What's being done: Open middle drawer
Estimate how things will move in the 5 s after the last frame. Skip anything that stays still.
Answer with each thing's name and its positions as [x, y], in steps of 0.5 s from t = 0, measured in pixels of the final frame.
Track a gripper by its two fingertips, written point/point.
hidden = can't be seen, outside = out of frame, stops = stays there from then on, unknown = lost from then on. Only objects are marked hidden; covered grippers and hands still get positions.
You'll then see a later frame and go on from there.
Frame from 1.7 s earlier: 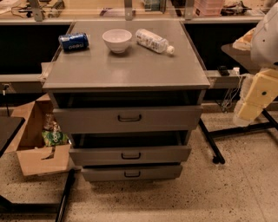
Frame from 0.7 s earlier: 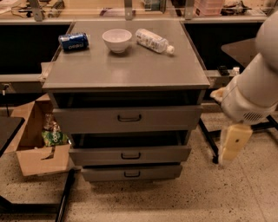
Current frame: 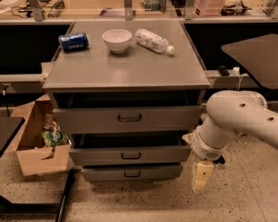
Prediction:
gray drawer with black handle: [130, 148] [130, 148] [130, 148] [130, 148] [130, 148] [130, 148] [130, 148] [130, 150] [130, 153] stops
robot gripper: [182, 137]/[197, 191] [178, 138]/[192, 190] [170, 142]/[185, 190] [167, 145]/[180, 190] [164, 144]/[175, 186] [162, 143]/[170, 179] [161, 143]/[164, 171] [161, 146]/[162, 163] [161, 152]/[162, 164] [161, 155]/[162, 167] [160, 154]/[162, 168]

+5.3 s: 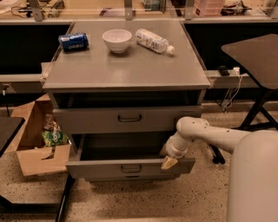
robot gripper: [160, 154]/[162, 168] [159, 145]/[167, 178] [159, 145]/[169, 182] [164, 153]/[173, 186] [165, 157]/[169, 181] [166, 159]/[167, 176] [166, 158]/[167, 173] [166, 158]/[167, 174] [166, 159]/[168, 176] [165, 155]/[174, 187] [165, 154]/[177, 191]

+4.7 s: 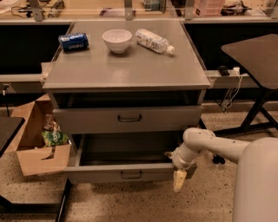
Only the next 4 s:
gray drawer with black handle: [130, 158] [130, 158] [130, 158] [130, 158] [130, 161] [130, 165] [130, 166] [129, 167] [129, 169]
robot gripper: [165, 153]/[176, 191] [165, 154]/[177, 192] [166, 158]/[177, 191] [167, 161]/[174, 188] [168, 167]/[173, 185] [170, 173]/[173, 186] [170, 175]/[174, 188] [170, 177]/[174, 190] [170, 179]/[175, 193]

